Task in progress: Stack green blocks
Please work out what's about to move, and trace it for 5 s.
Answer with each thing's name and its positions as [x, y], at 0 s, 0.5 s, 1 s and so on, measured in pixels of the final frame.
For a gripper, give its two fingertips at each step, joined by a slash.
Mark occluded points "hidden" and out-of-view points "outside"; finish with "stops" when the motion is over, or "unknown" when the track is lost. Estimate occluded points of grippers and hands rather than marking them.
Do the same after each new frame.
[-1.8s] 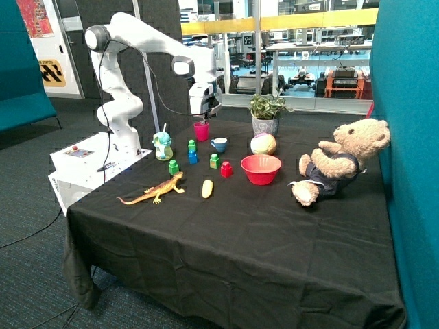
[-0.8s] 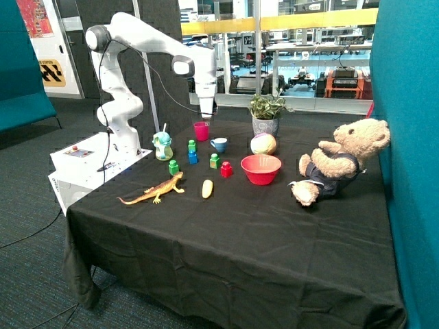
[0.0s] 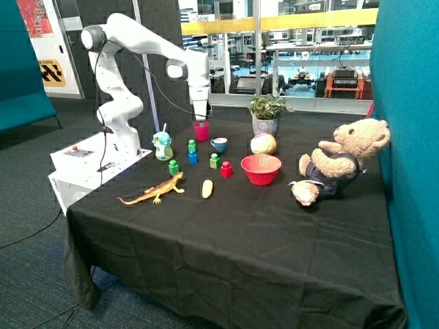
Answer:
gripper: [203, 126]/[203, 122] [199, 124]/[200, 120] [198, 126]/[199, 121] [197, 129]/[197, 125] [193, 131]/[193, 128] [192, 133]/[192, 129] [192, 136]/[192, 130] [189, 139]/[189, 133] [188, 140]/[188, 134] [189, 141]/[189, 136] [192, 143]/[192, 138]

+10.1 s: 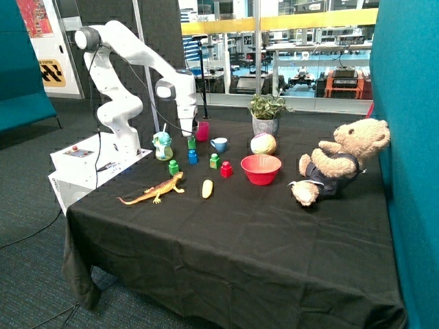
green block: [191, 142] [192, 138] [193, 135] [195, 132] [199, 132] [203, 133] [207, 135] [210, 138] [211, 141] [211, 144] [211, 147]
gripper: [191, 140]/[191, 138] [191, 135]/[192, 133] [191, 132]/[192, 130] [194, 129]/[195, 127] [198, 128]/[198, 126] [202, 129]/[202, 127] [207, 132]/[207, 130] [208, 135]/[209, 133] [210, 138]/[211, 136] [210, 140]/[211, 138] [210, 143]/[210, 141]

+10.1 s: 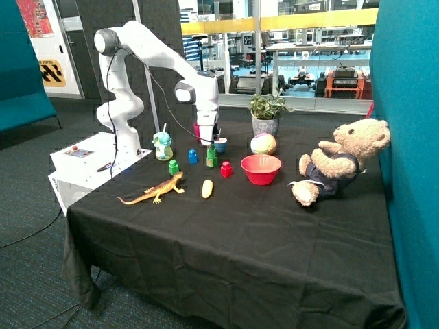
gripper: [210, 148]/[211, 145] [210, 150]/[212, 143] [207, 149]/[210, 141] [201, 147]/[204, 140] [193, 147]/[196, 140] [187, 147]/[190, 141] [180, 149]/[184, 142] [174, 152]/[177, 147] [171, 154]/[175, 149] [171, 157]/[174, 152] [171, 161]/[174, 155]

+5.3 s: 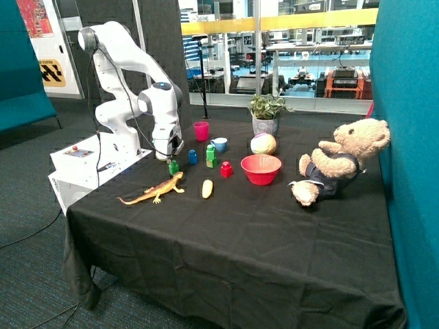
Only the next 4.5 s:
green block: [174, 168] [174, 168] [174, 168] [174, 168] [174, 168] [174, 168] [174, 167] [175, 164] [177, 160] [179, 151]
gripper: [170, 162]/[174, 157] [171, 163]/[174, 158] [172, 163]/[175, 158] [171, 164]/[174, 159] [171, 164]/[174, 159] [171, 165]/[174, 161] [172, 165]/[174, 162] [173, 164]/[174, 161] [174, 157]/[176, 154] [177, 148]/[179, 145]

